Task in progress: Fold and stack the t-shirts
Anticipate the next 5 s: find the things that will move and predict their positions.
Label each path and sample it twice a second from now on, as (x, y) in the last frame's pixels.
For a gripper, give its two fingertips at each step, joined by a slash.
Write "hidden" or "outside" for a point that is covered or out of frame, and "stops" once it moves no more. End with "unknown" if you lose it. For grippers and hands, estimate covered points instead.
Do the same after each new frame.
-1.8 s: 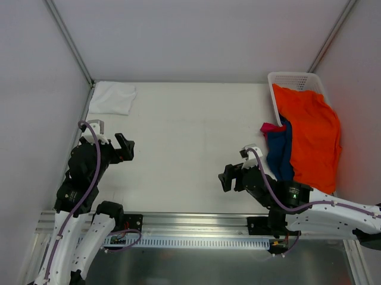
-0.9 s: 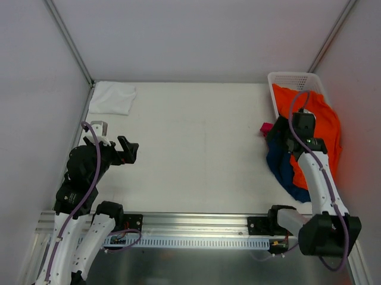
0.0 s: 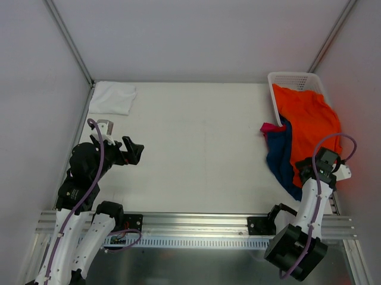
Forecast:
orange t-shirt: (312, 135) (312, 135) (311, 134) (254, 131) (219, 142) (216, 150) (220, 149) stops
robot's left gripper: (121, 142)/(143, 145) (122, 142)/(143, 145) (123, 143)/(144, 145) (123, 143)/(144, 145) (123, 143)/(144, 145) (146, 148)/(162, 152) (178, 165)/(196, 172) (170, 168)/(191, 175) (162, 161)/(183, 166) (169, 163)/(188, 168) (173, 167)/(189, 172)
robot's right gripper: (300, 169)/(308, 189) (296, 176)/(301, 189) (298, 178)/(298, 178) (255, 112)/(255, 112) (201, 144)/(201, 144) (209, 130)/(212, 129) (212, 143)/(234, 141) (210, 172)/(231, 171) (206, 175)/(226, 175) stops

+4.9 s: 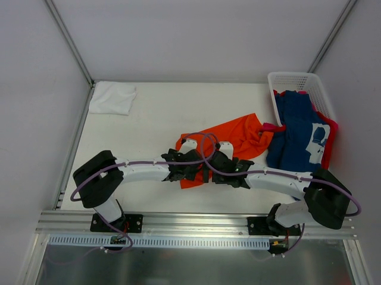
orange t-shirt: (220, 149) (220, 149) (220, 149) (220, 148) (215, 146) (182, 148) (150, 136) (189, 157) (215, 187) (154, 173) (109, 155)
robot's left gripper: (173, 167)/(189, 172) (172, 162)/(187, 167) (172, 160)/(185, 164) (179, 159)/(179, 160) (171, 123)/(172, 123) (147, 98)/(148, 99) (122, 49)/(123, 50) (208, 82)/(209, 83) (197, 97)/(199, 98) (82, 102)/(82, 102) (100, 132)/(100, 133)
robot's right gripper: (205, 177)/(225, 176) (203, 179)/(223, 178) (200, 178)/(220, 177) (201, 178)/(221, 177) (198, 178)/(217, 177) (189, 174)/(209, 172) (183, 174)/(203, 172) (199, 173)/(219, 172) (234, 157)/(254, 164) (257, 149)/(278, 160) (204, 155)/(223, 151)

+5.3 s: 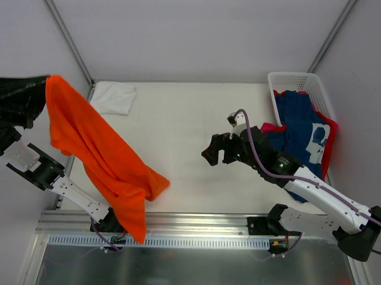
orange t-shirt: (107, 157) (231, 193) (217, 154) (208, 147) (191, 148) (185, 152) (179, 149) (171, 148) stops
robot's left gripper: (52, 80)/(52, 81) (231, 66)/(232, 67) (147, 82)/(148, 82) (162, 95)/(163, 96) (175, 89)/(175, 89) (165, 93)/(166, 94) (117, 73)/(123, 76) (120, 72)/(141, 81) (171, 134)/(183, 148) (160, 154)/(178, 164) (163, 173)/(181, 181)
robot's right gripper: (203, 152)/(221, 146) (221, 146)/(243, 142) (240, 142)/(265, 143) (267, 137)/(294, 142) (241, 124)/(266, 127) (221, 154)/(244, 154) (223, 157)/(245, 158) (228, 163)/(250, 164) (229, 165)/(252, 166) stops

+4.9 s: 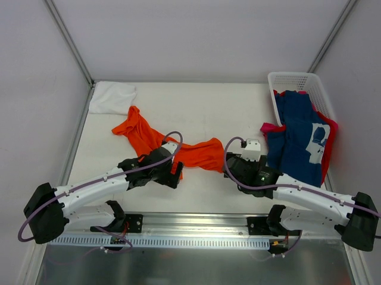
orange t-shirt: (170, 148) (170, 148) (170, 148) (170, 147) (174, 143) (180, 142) (182, 150) stops
robot's left gripper: (160, 173)/(179, 180) (171, 176)/(188, 183) (174, 174)/(189, 179) (180, 172)/(181, 172) (181, 121)/(182, 121) (163, 101)/(164, 102) (163, 108)/(164, 108) (161, 111)/(162, 112) stops
robot's right gripper: (230, 166)/(252, 168) (227, 168)/(249, 169) (228, 167)/(250, 169) (225, 167)/(247, 169) (224, 168)/(246, 170) (219, 171)/(241, 171) (201, 176)/(223, 173) (198, 182)/(218, 180) (202, 179)/(221, 178) (207, 173)/(207, 173) (212, 174)/(212, 174)

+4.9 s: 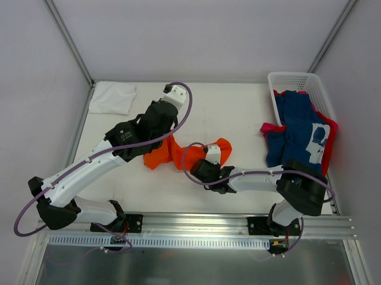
orange t-shirt: (183, 151) (177, 147) (201, 166) (198, 184) (196, 191) (196, 183) (192, 165) (190, 155) stops
robot's left gripper: (161, 114)/(162, 114) (137, 116)/(138, 116) (131, 146)/(132, 147) (77, 183)/(77, 185) (166, 137)/(166, 138) (170, 126)/(171, 127) (170, 102)/(171, 102) (167, 92)/(171, 96) (144, 65)/(161, 75) (151, 107)/(168, 116) (158, 123)/(174, 131)
robot's right gripper: (207, 174)/(207, 174) (227, 142)/(227, 142) (266, 137)/(266, 137) (279, 147)/(279, 147) (261, 132)/(261, 132) (271, 140)/(271, 140) (255, 124)/(255, 124) (250, 112)/(250, 112) (251, 92)/(270, 95) (249, 122)/(272, 129) (262, 140)/(285, 149)

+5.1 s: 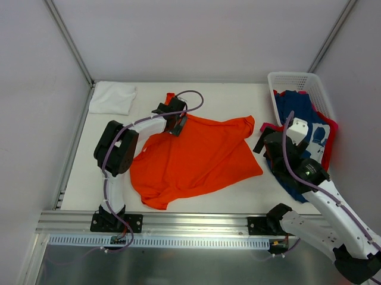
orange t-shirt: (189, 154) (189, 154) (189, 153) (188, 153) (186, 152) (185, 152) (185, 152) (185, 152) (184, 150) (179, 142) (178, 141)
robot's left gripper: (157, 122)/(173, 131) (155, 120)/(169, 128) (158, 124)/(162, 126) (153, 115)/(154, 116) (121, 105)/(137, 110) (153, 102)/(171, 107) (151, 109)/(170, 113) (159, 116)/(175, 116) (156, 110)/(171, 108) (150, 98)/(165, 94) (145, 81)/(162, 77)
robot's right gripper: (263, 141)/(286, 150) (263, 142)/(287, 151) (264, 144)/(287, 153) (261, 144)/(284, 153) (258, 144)/(281, 151) (234, 127)/(234, 127) (220, 118)/(220, 118) (229, 116)/(229, 116) (234, 117)/(234, 117) (230, 92)/(238, 99) (233, 94)/(246, 102)

